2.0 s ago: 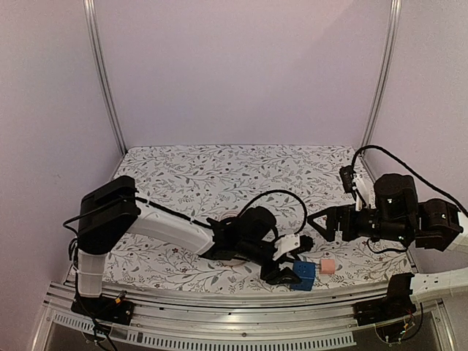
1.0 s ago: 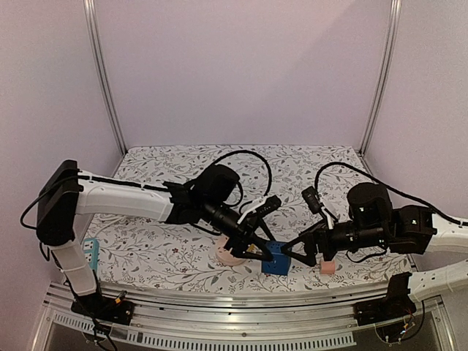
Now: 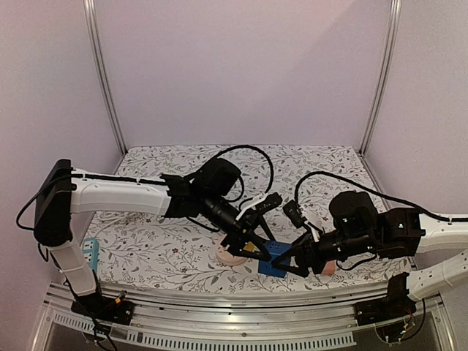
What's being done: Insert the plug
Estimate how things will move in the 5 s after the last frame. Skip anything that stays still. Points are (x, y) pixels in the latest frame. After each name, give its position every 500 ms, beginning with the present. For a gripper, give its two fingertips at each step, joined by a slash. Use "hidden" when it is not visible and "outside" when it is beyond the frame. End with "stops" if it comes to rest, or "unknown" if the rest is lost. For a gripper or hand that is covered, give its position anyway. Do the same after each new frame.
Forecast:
blue cube adapter: (274, 259) (276, 255) (266, 234) (256, 213) (244, 198) (239, 196) (237, 198) (236, 203) (228, 207) (228, 209) (233, 215)
robot's left gripper: (274, 245)/(269, 258) (276, 230)/(275, 252) (246, 208)/(260, 236) (230, 222)/(248, 258) (227, 203)/(255, 234) (224, 194)/(254, 220) (228, 197)/(248, 212) (225, 200)/(247, 219) (215, 202)/(231, 220) (213, 205)/(221, 212) (232, 227)/(236, 227)
robot's right gripper: (273, 263)/(284, 252) (274, 261)/(286, 250) (280, 239)/(294, 232) (266, 214)/(278, 213) (243, 201)/(253, 205) (241, 196)/(248, 201) (240, 198)/(246, 204) (240, 198)/(254, 204) (266, 202)/(285, 188) (263, 253)/(276, 212) (253, 257)/(261, 211)

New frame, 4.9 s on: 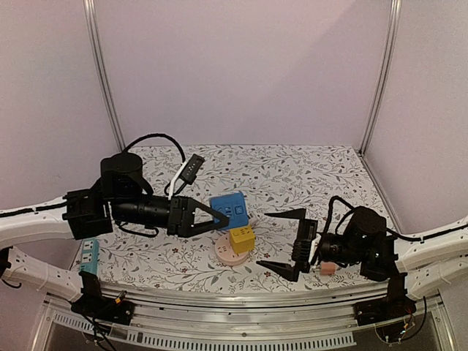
blue cube adapter: (229, 211) (245, 227) (246, 231) (242, 230) (241, 230) (240, 231) (239, 232) (239, 234) (239, 235) (239, 255) (242, 260)
robot's left gripper: (223, 219)/(227, 221) (238, 238)/(241, 235) (240, 240)/(241, 238) (238, 239)/(239, 238) (237, 240)/(238, 238) (235, 240)/(236, 238) (234, 241)/(235, 240) (220, 230)/(226, 233) (192, 199)/(203, 216) (227, 205)/(234, 228) (234, 240)/(236, 271)
robot's right gripper: (257, 260)/(265, 214) (252, 258)/(259, 212) (251, 253)/(254, 216) (248, 247)/(249, 216) (237, 250)/(237, 216) (235, 252)/(234, 216) (235, 251)/(234, 220) (238, 251)/(238, 222) (237, 254)/(238, 233) (241, 275)/(239, 257) (243, 280)/(240, 259)

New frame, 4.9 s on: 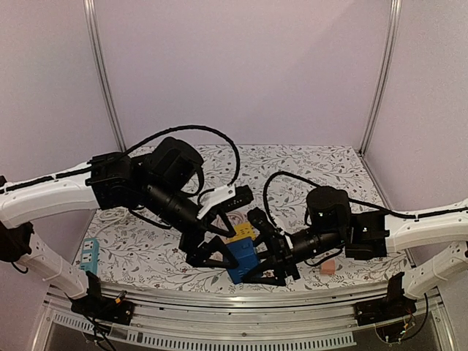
blue cube adapter: (242, 260) (243, 261) (243, 261) (243, 260) (240, 253) (229, 240) (217, 227) (218, 229) (217, 241) (220, 240) (222, 241)
robot's left gripper: (234, 237)/(236, 267) (237, 245)/(237, 272) (240, 244)/(240, 272) (242, 249)/(243, 269) (237, 242)/(238, 264) (220, 231)/(224, 254) (209, 214)/(218, 235) (213, 219)/(219, 238) (213, 232)/(217, 249) (217, 230)/(222, 247) (218, 232)/(222, 249)
robot's right gripper: (242, 280)/(240, 259) (242, 280)/(240, 259) (242, 281)/(239, 259) (243, 279)/(241, 257) (247, 276)/(245, 240) (252, 259)/(257, 225) (280, 238)/(287, 207) (281, 234)/(288, 205) (280, 230)/(290, 202) (279, 230)/(289, 203) (276, 232)/(287, 204)

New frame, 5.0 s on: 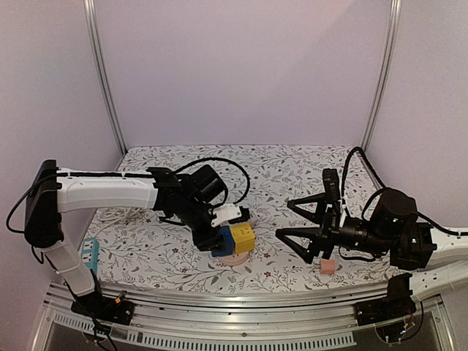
blue cube adapter: (222, 241) (224, 240) (223, 236) (225, 237) (233, 233) (239, 230) (241, 230) (240, 230) (240, 230) (240, 230) hidden
yellow cube adapter: (242, 238) (244, 237) (243, 235) (244, 234) (252, 230) (258, 226) (260, 225) (260, 225) (260, 225) (260, 225) hidden
round pink power socket: (232, 251) (234, 250) (233, 247) (234, 247) (242, 242) (248, 239) stops
robot's left gripper: (218, 232)/(222, 249) (220, 231)/(224, 248) (218, 227)/(223, 243) (220, 228)/(224, 245) (229, 226)/(233, 242) (233, 227)/(238, 242) (223, 231)/(232, 255) (212, 222)/(223, 247) (167, 164)/(195, 183) (133, 174)/(164, 174) (100, 204)/(129, 193)
robot's right gripper: (276, 232)/(287, 204) (275, 233)/(287, 205) (275, 236)/(285, 207) (275, 238)/(284, 209) (274, 239)/(283, 210) (274, 239)/(283, 210) (273, 240)/(282, 210) (273, 240)/(282, 210) (273, 237)/(284, 208) (251, 220)/(275, 203) (220, 227)/(250, 215)

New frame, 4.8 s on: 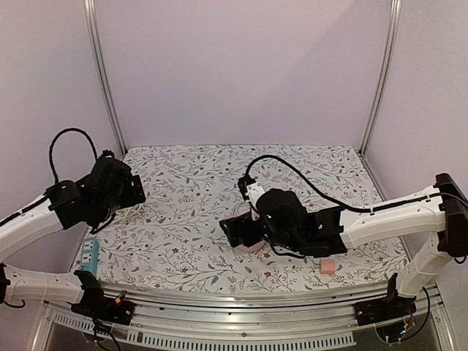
yellow cube adapter: hidden (260, 225) hidden hidden hidden hidden hidden hidden hidden (329, 212) (329, 212)
round pink power socket: (249, 238) hidden hidden hidden hidden (319, 221) hidden (319, 221) stops
teal power strip: (89, 257) (89, 257) (89, 257) (89, 257) (89, 257) (90, 257) (99, 255) (131, 249) (182, 244) (214, 240) (216, 238)
coiled white cord: (121, 213) (121, 213) hidden hidden hidden hidden hidden hidden hidden hidden (295, 240)
robot's left gripper: (109, 193)/(139, 185) (97, 210)/(123, 198) (123, 215)/(143, 207) (119, 212)/(142, 204) (121, 206)/(144, 198) (134, 204)/(140, 201) (156, 204)/(162, 202) (208, 203)/(213, 202) (273, 213)/(278, 212) (306, 232)/(313, 233) (301, 226)/(321, 234)
robot's right gripper: (221, 223)/(250, 211) (216, 231)/(246, 217) (229, 224)/(257, 211) (254, 214)/(282, 204) (300, 201)/(328, 199) (297, 204)/(326, 202) (286, 206)/(317, 203) (292, 196)/(323, 197) (318, 180)/(345, 191) (314, 181)/(341, 191) (311, 182)/(338, 190)

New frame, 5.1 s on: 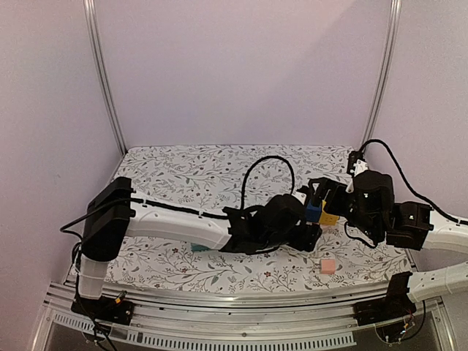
small pink plug: (327, 266) (327, 266) (327, 266) (327, 266) (327, 266) hidden hidden hidden (288, 248) (262, 247) (255, 249)
robot's left gripper: (296, 223)/(320, 232) (251, 210)/(283, 221) (227, 226)/(257, 240) (221, 229)/(248, 242) (219, 228)/(244, 240) (219, 227)/(244, 240) (221, 228)/(245, 240) (225, 231)/(249, 247) (234, 236)/(254, 259) (243, 243)/(260, 273) (239, 240)/(255, 264)
robot's right gripper: (310, 182)/(337, 190) (297, 188)/(324, 193) (292, 206)/(322, 212) (311, 247)/(340, 254) (318, 265)/(345, 270) (320, 267)/(342, 271) (319, 265)/(330, 267) (305, 266)/(317, 267) (282, 254)/(292, 255) (253, 252)/(264, 253) (247, 254)/(258, 255)

